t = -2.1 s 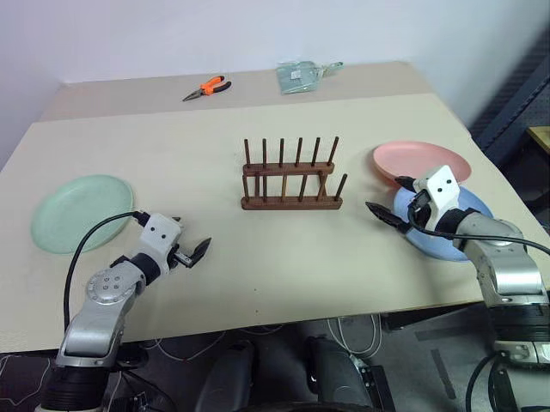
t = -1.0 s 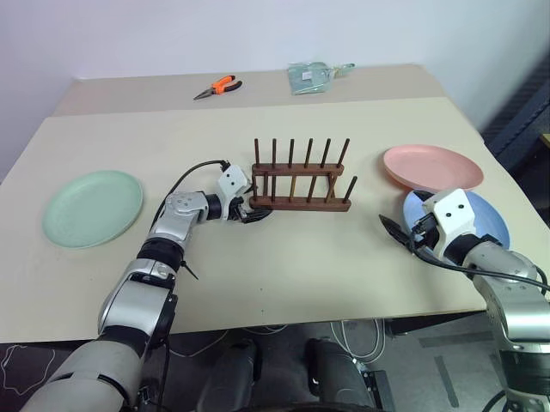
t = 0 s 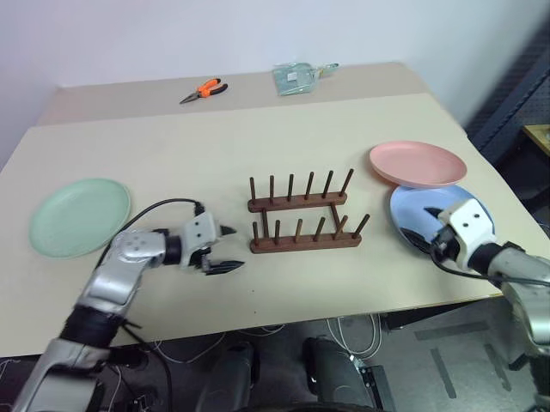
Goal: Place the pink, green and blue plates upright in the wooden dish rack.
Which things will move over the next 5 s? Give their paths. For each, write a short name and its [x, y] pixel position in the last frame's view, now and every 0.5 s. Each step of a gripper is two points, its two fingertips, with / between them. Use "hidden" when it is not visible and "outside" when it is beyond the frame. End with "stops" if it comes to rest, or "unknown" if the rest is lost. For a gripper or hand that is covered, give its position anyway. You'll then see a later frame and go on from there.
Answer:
wooden dish rack: [305, 215] [318, 216] [309, 192] [302, 178] stops
pink plate: [425, 167] [425, 167] [425, 167] [425, 167] [431, 154] [438, 138] [393, 102] [352, 112] [360, 146] stops
left gripper: [237, 231]/[245, 263] [266, 267]/[268, 272] [277, 230]/[279, 234] [266, 212]/[268, 215] [271, 216]/[274, 219] [280, 221]/[283, 225] [273, 216]/[276, 219] [269, 214]/[273, 217] [272, 216]/[276, 220] [184, 169]/[218, 177] [123, 182]/[150, 188]
right gripper: [400, 228]/[424, 209] [354, 257]/[357, 253] [357, 221]/[361, 217] [346, 213]/[359, 197] [379, 202]/[393, 183] [417, 186]/[422, 179] [381, 156]/[388, 150] [345, 158]/[357, 147] [352, 172]/[368, 150] [378, 130]/[418, 81] [327, 152]/[355, 100]

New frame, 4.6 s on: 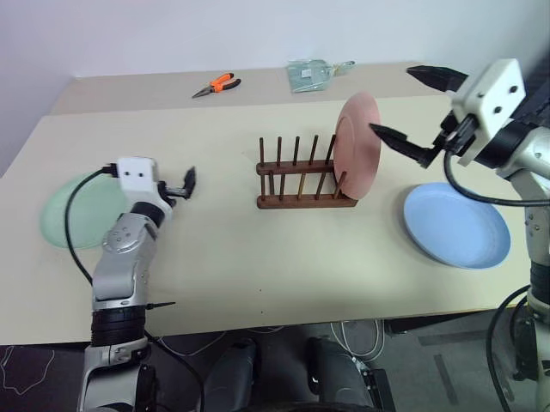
green plate: [89, 213] [97, 205] [105, 198] [193, 127] [244, 96] [262, 67] [295, 80] [307, 109] [309, 133] [308, 145] [308, 145]
left gripper: [153, 161]/[193, 167] [115, 188]/[139, 193] [78, 214]/[85, 220] [147, 135]/[151, 141] [184, 99]/[197, 93] [78, 75]/[106, 57] [138, 158]/[169, 154] [201, 199]/[227, 205] [231, 209]/[253, 221] [243, 211]/[263, 225] [248, 211]/[267, 226]
right gripper: [369, 124]/[406, 70] [316, 159]/[342, 107] [264, 193]/[279, 144] [258, 168]/[263, 118] [262, 150]/[260, 126] [271, 129]/[271, 120] [287, 115]/[294, 112] [298, 129]/[307, 128] [305, 124]/[323, 114] [336, 109]/[363, 86] [385, 183]/[400, 169]

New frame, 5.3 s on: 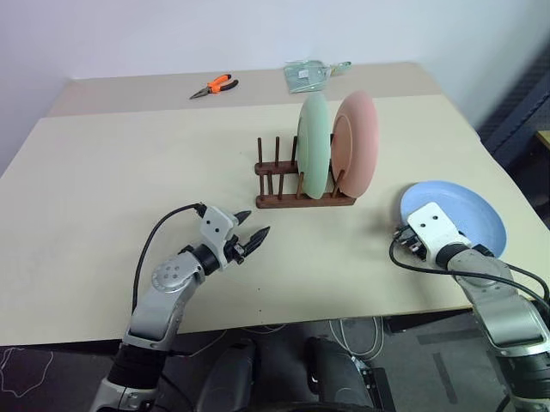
blue plate: [450, 225] [480, 146] [421, 95] [324, 106] [227, 118] [261, 106] [264, 105] [259, 100] [252, 106] [244, 112] [254, 124]
left gripper: [252, 211]/[270, 227] [249, 209]/[269, 224] [231, 203]/[252, 217] [209, 199]/[232, 211] [187, 195]/[212, 204] [190, 193]/[214, 203] [192, 191]/[216, 201] [193, 190]/[217, 201] [191, 190]/[215, 200] [190, 190]/[214, 199] [195, 191]/[219, 202]
right gripper: [414, 227]/[423, 218] [426, 176]/[431, 169] [368, 108]/[373, 102] [285, 94]/[292, 90] [202, 79]/[211, 77] [243, 66]/[251, 64] [246, 73]/[254, 71] [240, 70]/[249, 68] [232, 75]/[240, 73] [223, 80]/[232, 78] [262, 68]/[282, 59]

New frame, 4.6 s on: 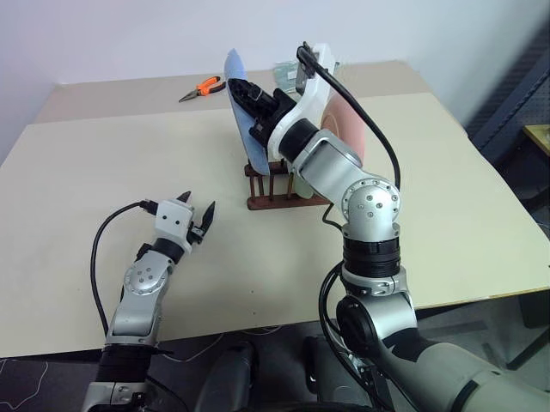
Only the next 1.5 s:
blue plate: [247, 112] [255, 126] [263, 140] [268, 148]
left gripper: [191, 191]/[215, 201] [196, 192]/[220, 202] [202, 193]/[225, 203] [202, 193]/[225, 205]
right gripper: [228, 80]/[236, 78] [271, 65]/[293, 55] [314, 49]/[350, 31] [379, 86]/[421, 61]

